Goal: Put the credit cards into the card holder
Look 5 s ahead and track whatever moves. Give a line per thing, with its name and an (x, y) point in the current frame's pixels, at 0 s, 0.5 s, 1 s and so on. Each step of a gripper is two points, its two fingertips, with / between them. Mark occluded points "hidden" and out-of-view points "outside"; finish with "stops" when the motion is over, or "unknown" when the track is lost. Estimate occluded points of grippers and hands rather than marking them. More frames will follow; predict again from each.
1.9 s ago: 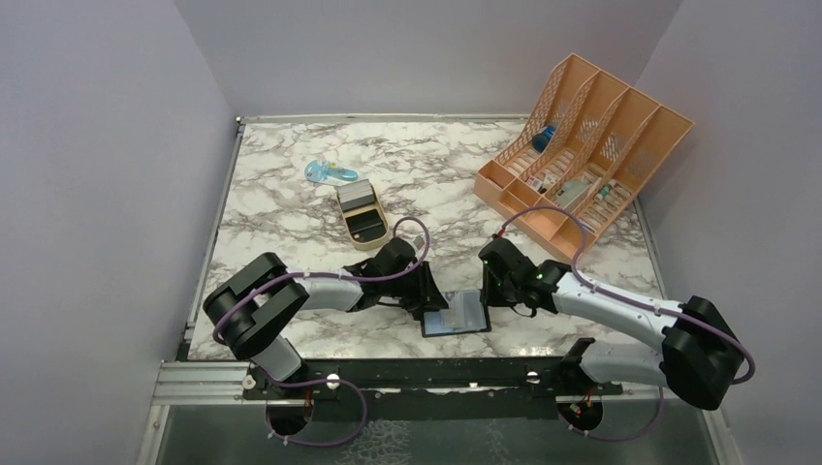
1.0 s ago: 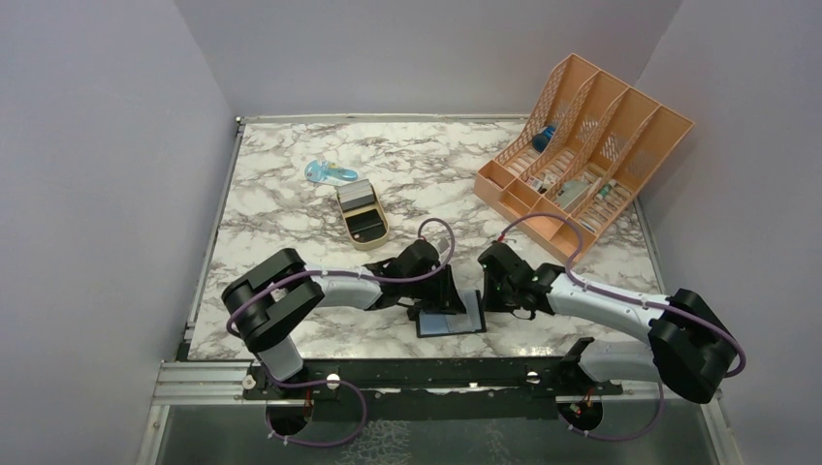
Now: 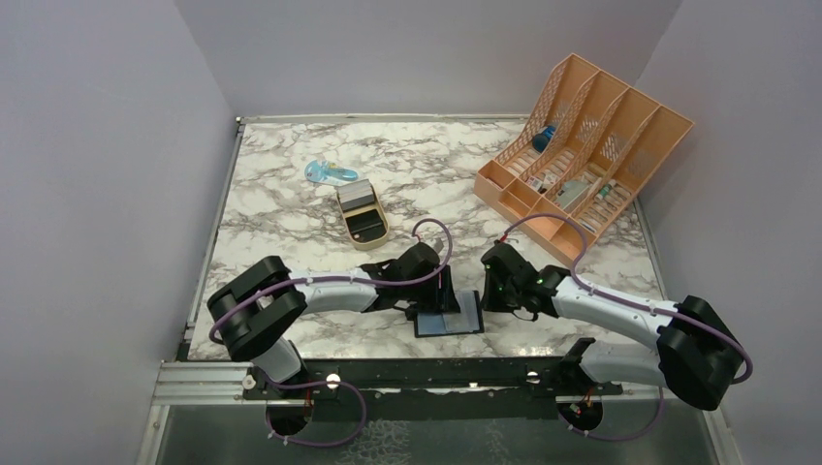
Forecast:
robot's left gripper: (442, 310)/(459, 310) (451, 308)/(463, 307) (457, 310)/(469, 309) (441, 278)/(457, 283) (369, 201)/(387, 214) (351, 192)/(362, 208) (351, 180)/(360, 195) (351, 182)/(361, 198) (350, 184)/(358, 198) (350, 186)/(356, 195) (353, 191)/(355, 194)
robot's right gripper: (482, 304)/(487, 305) (482, 306)/(487, 306) (477, 302)/(482, 302) (480, 291)/(490, 292) (478, 285)/(489, 285) (477, 279)/(488, 278) (479, 270)/(490, 270) stops

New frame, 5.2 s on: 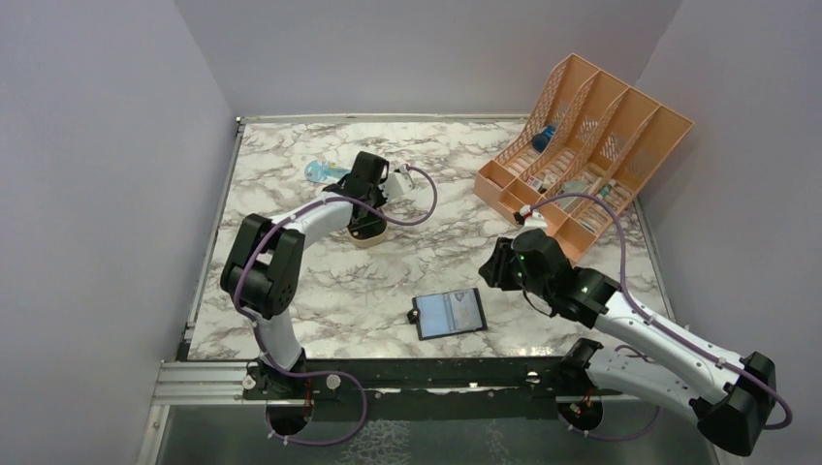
grey credit card with black stripe: hidden hidden (416, 217) (424, 234) (431, 253) (429, 261) (438, 276) (449, 293) (455, 295) (454, 301) (453, 308)
robot's left gripper: (356, 197)/(356, 197) (356, 189)/(356, 189) (391, 192)/(391, 192) (423, 232)/(423, 232) (423, 250)/(423, 250) (421, 255)/(422, 255) (409, 245)/(417, 249) (420, 263)/(430, 269) (426, 297)/(434, 300) (420, 300)/(426, 302) (414, 306)/(417, 307)
robot's right gripper: (481, 269)/(491, 269) (479, 270)/(489, 270) (460, 267)/(469, 266) (449, 256)/(457, 255) (442, 255)/(449, 254) (441, 256)/(442, 256) (444, 269)/(445, 268) (454, 286)/(456, 285) (460, 286)/(461, 286) (459, 292)/(460, 292) (461, 301)/(462, 300)

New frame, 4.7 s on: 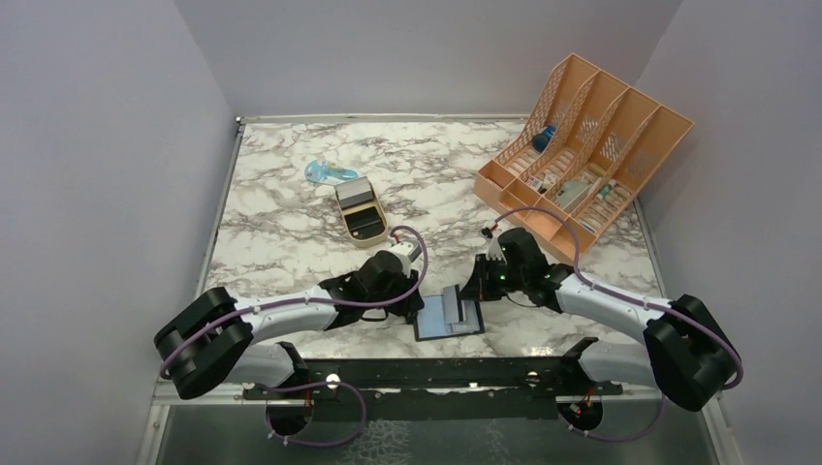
grey credit card with black stripe: (453, 304) (452, 310) (452, 313) (451, 316) (448, 316) (447, 317) (446, 318) (446, 319) (447, 319) (444, 320) (434, 321)
robot's right gripper: (460, 296)/(461, 296) (460, 302)/(462, 302) (458, 305)/(460, 305) (457, 307)/(458, 307) (455, 308)/(456, 308) (453, 308)/(454, 308) (454, 309)/(455, 309) (455, 307)/(456, 308) (451, 307)/(457, 308) (447, 310)/(458, 311) (434, 319)/(445, 319)

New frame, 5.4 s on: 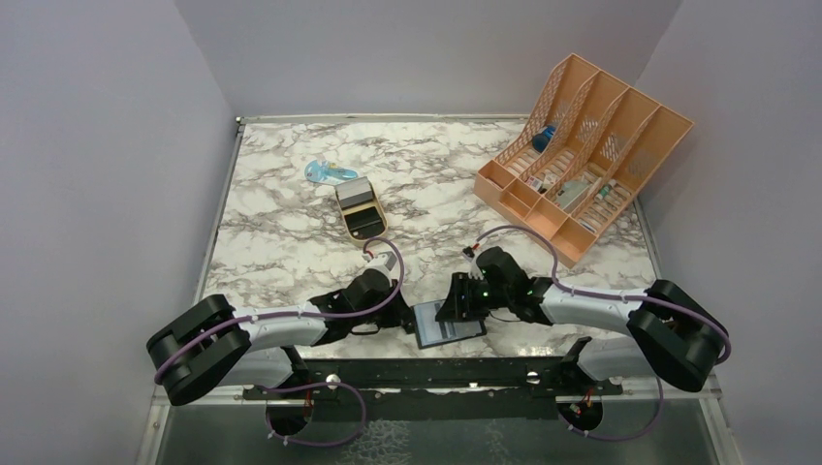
robot's left gripper: (412, 314)/(414, 314) (412, 315)/(414, 315) (412, 315)/(414, 315) (412, 315)/(414, 315) (408, 314)/(413, 314) (417, 308)/(425, 309) (425, 322)/(432, 323) (410, 327)/(417, 327) stops
robot's right gripper: (436, 318)/(448, 318) (431, 315)/(442, 316) (431, 313)/(444, 314) (431, 315)/(443, 315) (431, 314)/(448, 314) (451, 304)/(474, 303) (463, 307)/(485, 308) (458, 307)/(479, 308) (452, 308)/(471, 311) (452, 311)/(469, 315) (446, 310)/(459, 314)

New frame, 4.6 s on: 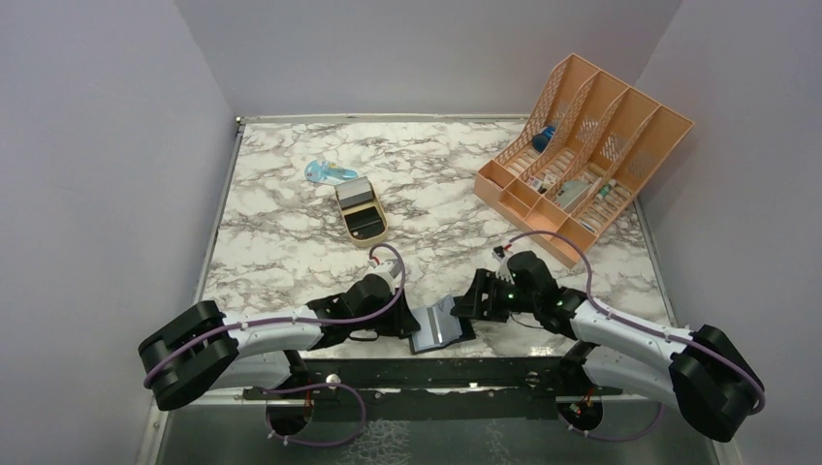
robot's left gripper: (413, 325)/(419, 326) (414, 325)/(420, 325) (421, 316)/(427, 316) (408, 311)/(416, 312) (400, 313)/(408, 313) (395, 314)/(403, 314) (388, 307)/(395, 306) (399, 310)/(406, 310) (402, 314)/(407, 314) (407, 314)/(412, 314) (409, 313)/(413, 312)
robot's right gripper: (452, 311)/(468, 315) (444, 310)/(456, 313) (434, 311)/(443, 314) (430, 309)/(437, 310) (429, 317)/(437, 317) stops

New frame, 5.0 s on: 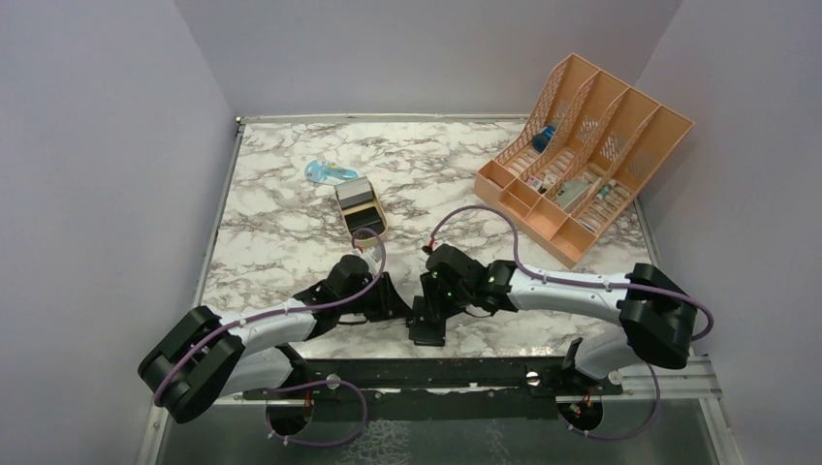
robot's right gripper: (425, 315)/(434, 312) (414, 320)/(420, 318) (410, 320)/(416, 319) (410, 322)/(416, 320) (409, 322)/(418, 320) (409, 320)/(418, 318) stops

